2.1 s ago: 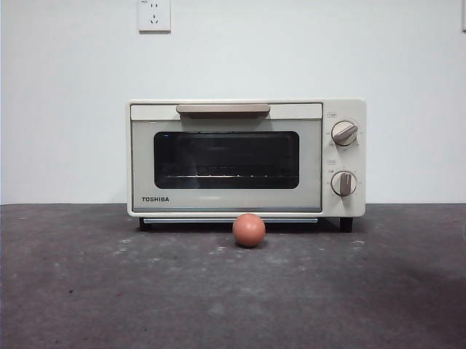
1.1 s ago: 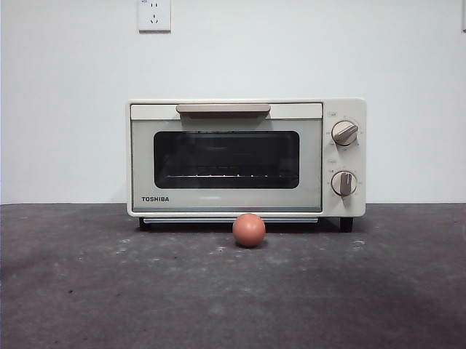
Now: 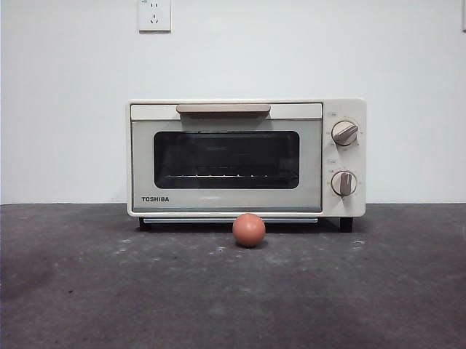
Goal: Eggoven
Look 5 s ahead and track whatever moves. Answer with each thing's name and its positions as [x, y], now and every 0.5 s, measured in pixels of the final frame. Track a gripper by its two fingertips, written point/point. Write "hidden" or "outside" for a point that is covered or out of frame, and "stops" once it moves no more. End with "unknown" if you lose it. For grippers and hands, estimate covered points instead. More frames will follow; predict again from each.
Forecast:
brown egg: [249, 230] [249, 230] [249, 230] [249, 230] [249, 230] [250, 230] [255, 214] [275, 136] [315, 40] hidden hidden
left gripper: outside outside outside outside outside outside outside outside [118, 48]/[122, 41] [187, 73]/[190, 69] [210, 101]/[213, 99]
right gripper: outside [354, 7]/[391, 64] [262, 121]/[309, 143] [219, 197]/[268, 201] [220, 219]/[265, 222] [228, 235]/[267, 235] [233, 226]/[268, 226] [250, 148]/[286, 152] [284, 52]/[321, 63] outside outside

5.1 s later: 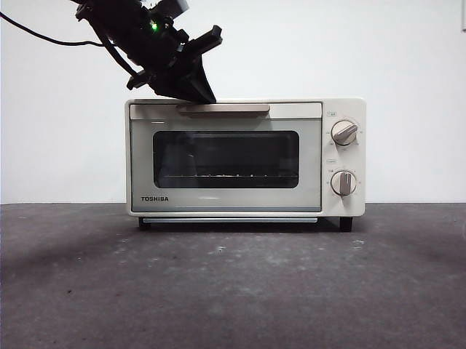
brown egg: hidden hidden hidden hidden hidden [273, 83] [253, 141] [264, 166] stops
toaster oven door with window and handle: [226, 157] [226, 157] [225, 164] [222, 195] [220, 224] stops
left gripper: [213, 105]/[216, 103] [215, 105]/[219, 103] [235, 129]/[240, 126] [249, 128]/[254, 124] [183, 57]/[188, 52] [74, 24]/[80, 18] [32, 8]/[38, 1] outside outside outside [31, 14]/[37, 7]
right gripper: outside outside outside outside outside [247, 92]/[282, 100] [231, 147]/[266, 151] [244, 173]/[276, 177] [240, 179]/[273, 183] [241, 175]/[277, 179] [233, 131]/[274, 138]

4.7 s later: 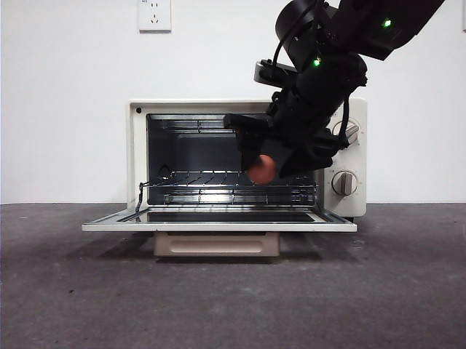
toaster oven door with window and handle: [220, 224] [220, 224] [220, 224] [220, 224] [222, 204] [225, 167] [227, 157] stops
left gripper: outside [32, 17]/[38, 11] [88, 173]/[92, 167] [100, 220]/[104, 214] [114, 226]/[117, 221] [126, 176]/[128, 172] [131, 134]/[132, 130] [123, 87]/[126, 81] outside outside outside
right gripper: [242, 172]/[280, 177] [227, 106]/[270, 116] outside outside outside outside outside outside [389, 0]/[394, 4] [370, 6]/[375, 13] [362, 10]/[367, 19]

